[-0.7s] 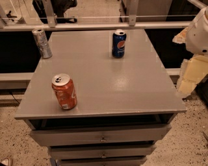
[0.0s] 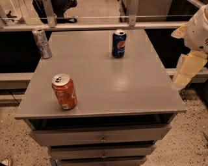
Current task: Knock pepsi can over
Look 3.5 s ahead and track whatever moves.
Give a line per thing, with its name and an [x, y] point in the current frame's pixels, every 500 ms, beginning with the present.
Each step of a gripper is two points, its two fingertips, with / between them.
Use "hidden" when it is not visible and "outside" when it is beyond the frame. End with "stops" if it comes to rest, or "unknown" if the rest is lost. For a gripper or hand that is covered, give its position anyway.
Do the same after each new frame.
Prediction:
blue Pepsi can: [119, 44] [119, 44] [119, 44] [119, 44] [119, 44] [116, 45] [100, 52] [91, 51]
robot gripper with yellow fingers: [176, 87]/[172, 34] [160, 78]/[163, 33] [145, 68]/[154, 32] [130, 61]/[143, 32] [118, 59]/[132, 34] [109, 59]/[121, 35] [101, 59]/[111, 33] [103, 57]/[111, 29]

